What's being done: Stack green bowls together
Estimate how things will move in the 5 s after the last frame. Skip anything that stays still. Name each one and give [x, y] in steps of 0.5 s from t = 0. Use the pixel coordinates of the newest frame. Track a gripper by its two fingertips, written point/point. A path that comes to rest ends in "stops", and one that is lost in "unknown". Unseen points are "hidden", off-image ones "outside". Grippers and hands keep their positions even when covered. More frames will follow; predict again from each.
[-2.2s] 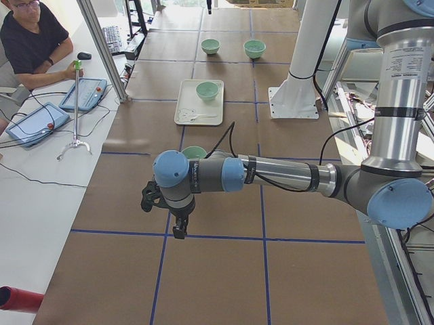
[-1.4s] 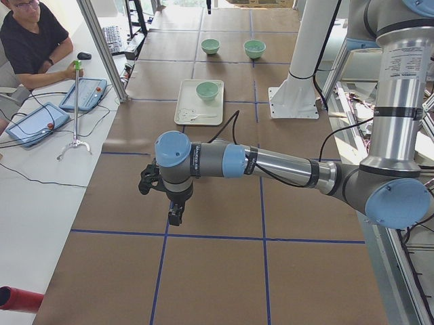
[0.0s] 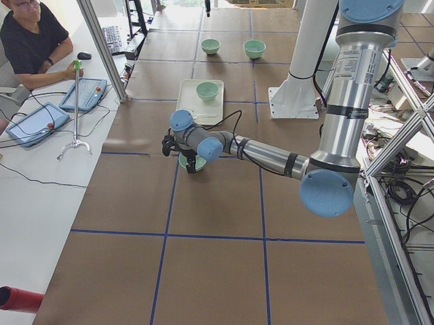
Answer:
green bowl: [192, 161] [192, 161] [192, 159] [191, 131] [191, 104] [196, 97] [202, 93] [207, 89] stops
left gripper: [191, 173]/[192, 168] [192, 172]/[192, 168] [192, 169]/[193, 166] [193, 141]/[193, 138] [193, 114]/[194, 111] [198, 105]/[199, 103] [203, 99]/[204, 96] [207, 93]/[208, 91] [204, 92]/[205, 89] [201, 91]/[202, 88] [200, 92]/[200, 88]
right gripper: [208, 17]/[208, 15] [208, 18]/[208, 16] [208, 19]/[208, 17] [209, 22]/[209, 20] [209, 25]/[209, 23] [210, 28]/[210, 26] [210, 31]/[210, 29] [211, 34]/[211, 32] [209, 36]/[209, 34] [207, 39]/[207, 36] [207, 41]/[207, 39]

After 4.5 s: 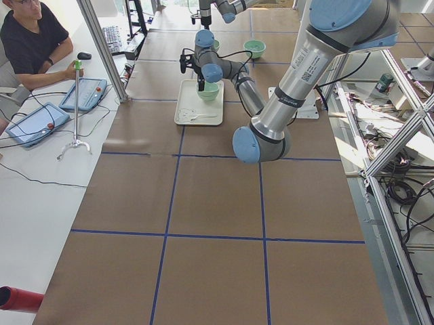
green bowl: [210, 47] [208, 46] hidden hidden hidden hidden hidden hidden hidden [209, 84] [209, 84]
left gripper: [201, 91]/[201, 88] [200, 92]/[200, 89] [197, 97]/[198, 94] [193, 105]/[194, 102] [189, 113]/[191, 109] [188, 116]/[189, 112] [186, 119]/[187, 115] [181, 130]/[182, 126] [166, 170]/[168, 166] [150, 211]/[153, 205] [163, 221]/[166, 216]
right gripper: [207, 39]/[207, 36] [207, 41]/[207, 39] [208, 48]/[208, 46] [210, 57]/[210, 55] [212, 66]/[212, 64] [213, 71]/[213, 69] [210, 68]/[210, 65] [202, 55]/[202, 53] [202, 34]/[202, 31] [201, 12]/[201, 10] [204, 10]/[204, 8]

